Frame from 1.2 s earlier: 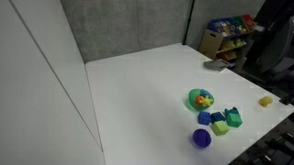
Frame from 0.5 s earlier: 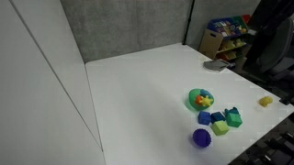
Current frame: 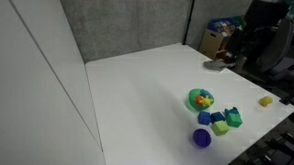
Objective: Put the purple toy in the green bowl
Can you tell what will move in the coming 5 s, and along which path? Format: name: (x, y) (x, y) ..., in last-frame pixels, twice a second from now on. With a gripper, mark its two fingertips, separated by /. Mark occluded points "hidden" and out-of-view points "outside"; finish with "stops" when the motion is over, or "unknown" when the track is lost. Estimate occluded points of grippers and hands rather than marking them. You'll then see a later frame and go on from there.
purple toy cup: (202, 138) (202, 138) (202, 138) (202, 138) (202, 138) (202, 138) (202, 138) (202, 138) (200, 129) (198, 115) (195, 101)
gripper: (246, 56)/(229, 62) (235, 78)/(221, 83) (231, 96)/(218, 101) (220, 107)/(208, 113) (218, 115)/(206, 122) (217, 119)/(205, 126) (214, 127)/(203, 134) (210, 130)/(200, 140) (207, 133)/(198, 142) (200, 122)/(192, 129) (200, 99)/(191, 104)

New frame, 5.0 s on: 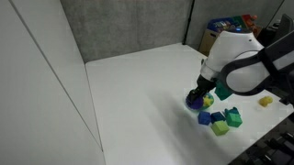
purple toy cup: (195, 101) (201, 90) (205, 85) (202, 84) (199, 88) (196, 91) stops
gripper: (200, 99)/(191, 104) (207, 88)/(198, 91) (210, 83)/(201, 86) (207, 83)/(198, 85) (201, 89)/(192, 91) (201, 89)/(191, 92) (202, 87)/(191, 91) (212, 84)/(200, 88) (232, 68)/(219, 72) (258, 56)/(244, 60) (288, 46)/(274, 50)

